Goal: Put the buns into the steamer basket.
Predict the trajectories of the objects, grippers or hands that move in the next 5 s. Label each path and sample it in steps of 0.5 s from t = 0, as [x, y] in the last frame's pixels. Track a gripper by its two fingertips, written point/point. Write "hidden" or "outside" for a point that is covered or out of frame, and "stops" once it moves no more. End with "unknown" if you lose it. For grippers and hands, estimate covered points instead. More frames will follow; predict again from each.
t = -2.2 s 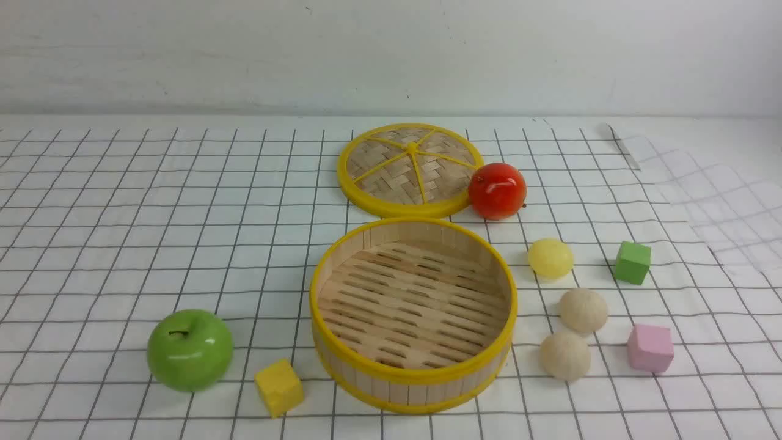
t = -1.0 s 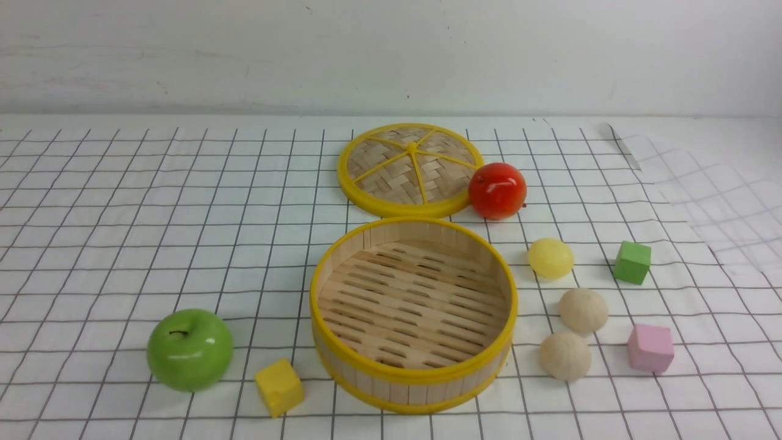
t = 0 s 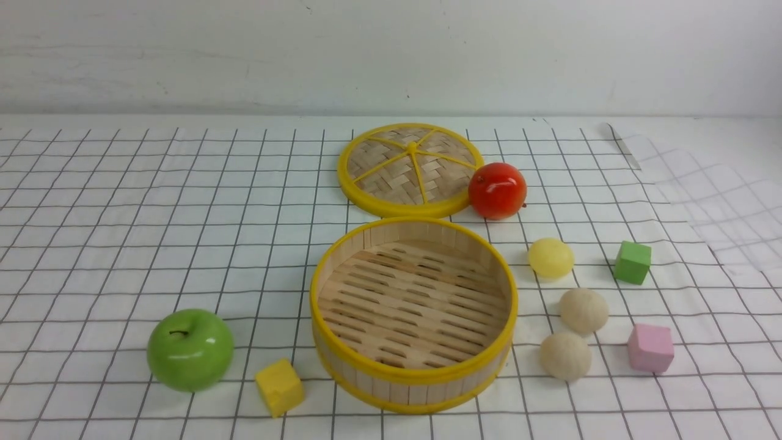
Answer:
white bun: [584, 310] [584, 310] [584, 311] [584, 312] [553, 293] [424, 262] [416, 284] stops
yellow bun: [550, 258] [550, 258] [550, 258] [550, 258] [550, 258] [550, 258] [550, 258] [551, 258] [550, 248] [518, 257] [468, 284]
robot's right gripper: outside [718, 225]/[748, 229] [581, 284]/[604, 279] [571, 297]/[587, 292] [566, 252]/[567, 252] [422, 243]/[426, 242] [427, 226]/[467, 213] [545, 233]/[580, 225] [554, 249]/[556, 249] [485, 225]/[487, 225] [463, 273]/[482, 269]

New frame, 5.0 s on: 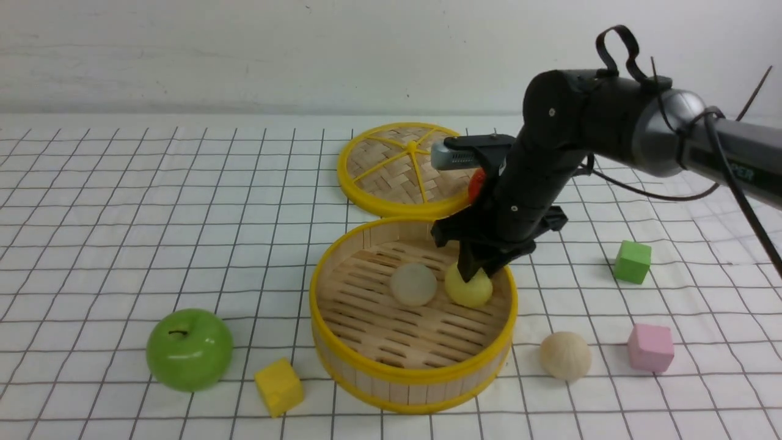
white bun: [565, 356] [565, 356] [565, 356] [564, 359] [557, 328] [461, 322] [401, 333] stops
robot's right gripper: [463, 273]/[482, 269] [518, 274]/[553, 264] [549, 358]/[576, 347] [566, 350]/[588, 343] [570, 351]/[573, 351] [442, 286]/[444, 286] [392, 331]/[417, 320] [530, 226]/[557, 209] [768, 325]/[768, 325] outside outside

